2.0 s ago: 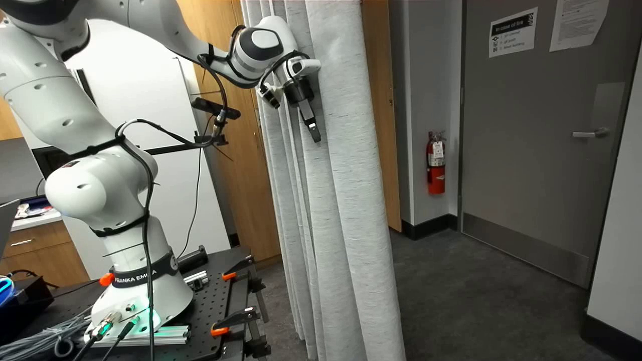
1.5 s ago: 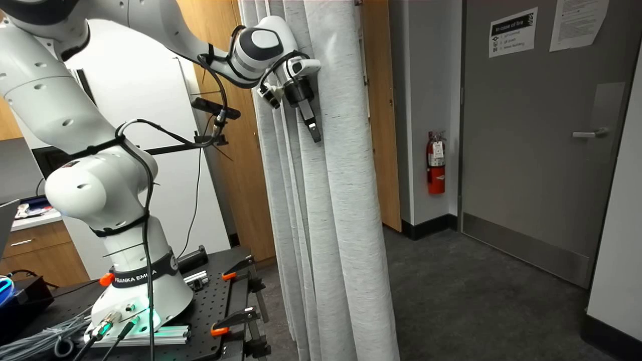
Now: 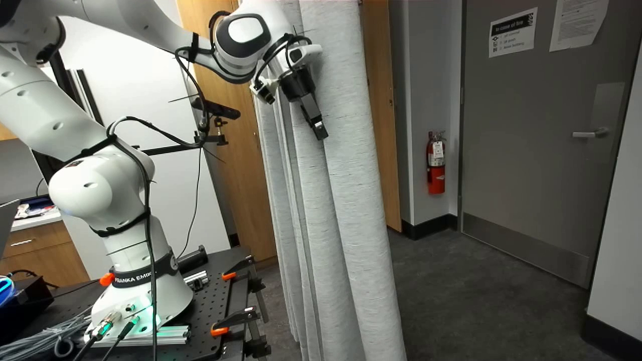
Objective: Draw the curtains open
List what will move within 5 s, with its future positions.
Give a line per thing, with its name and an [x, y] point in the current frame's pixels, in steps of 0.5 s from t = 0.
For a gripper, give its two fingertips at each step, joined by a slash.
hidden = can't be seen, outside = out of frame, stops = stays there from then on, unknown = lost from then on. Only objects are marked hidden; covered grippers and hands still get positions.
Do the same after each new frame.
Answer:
gripper: [325, 137]/[322, 139] [342, 125]/[330, 123] [343, 111]/[325, 112] [339, 90]/[317, 95] [341, 70]/[320, 76] [349, 57]/[328, 65] [353, 49]/[333, 57] [363, 49]/[344, 56] [369, 68]/[354, 71] [365, 79]/[361, 79] [369, 81]/[369, 81]

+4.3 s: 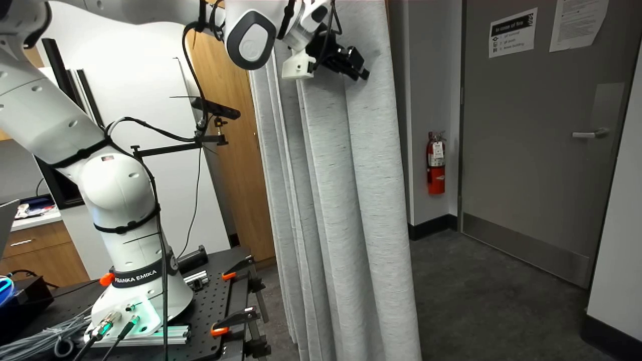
light grey curtain: [337, 178] [336, 178] [337, 178] [336, 178] [328, 179] [319, 182] [309, 186] [288, 180] [269, 175] [281, 179] [289, 183]
gripper: [367, 76]/[357, 77] [366, 79]/[366, 79] [373, 82]/[373, 82] [377, 88]/[377, 88] [372, 83]/[372, 83] [339, 72]/[339, 72] [302, 73]/[302, 73] [267, 86]/[267, 86] [261, 91]/[261, 91] [270, 92]/[270, 92] [275, 92]/[275, 92]

